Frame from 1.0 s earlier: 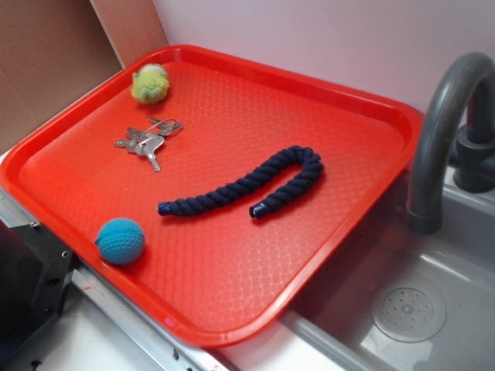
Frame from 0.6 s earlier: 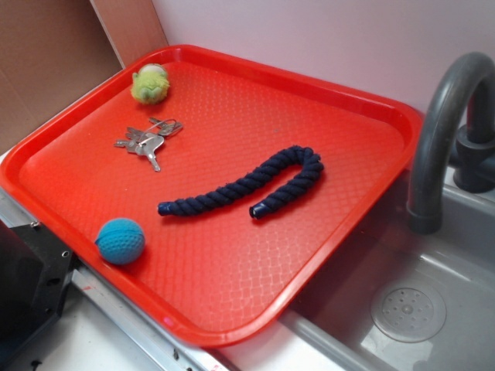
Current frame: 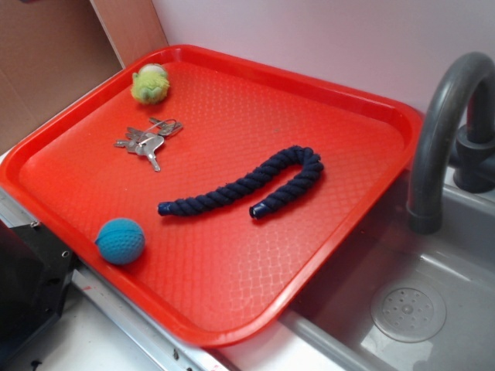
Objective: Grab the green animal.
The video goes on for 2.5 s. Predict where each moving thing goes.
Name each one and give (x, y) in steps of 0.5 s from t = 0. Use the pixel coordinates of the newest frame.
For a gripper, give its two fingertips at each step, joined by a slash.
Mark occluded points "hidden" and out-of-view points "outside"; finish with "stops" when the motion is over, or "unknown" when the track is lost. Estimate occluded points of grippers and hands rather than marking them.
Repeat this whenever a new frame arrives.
robot's right gripper: outside (55, 26)/(109, 20) (101, 51)/(150, 48) (140, 79)/(184, 77) (155, 88)/(192, 85) (150, 84)/(181, 81)

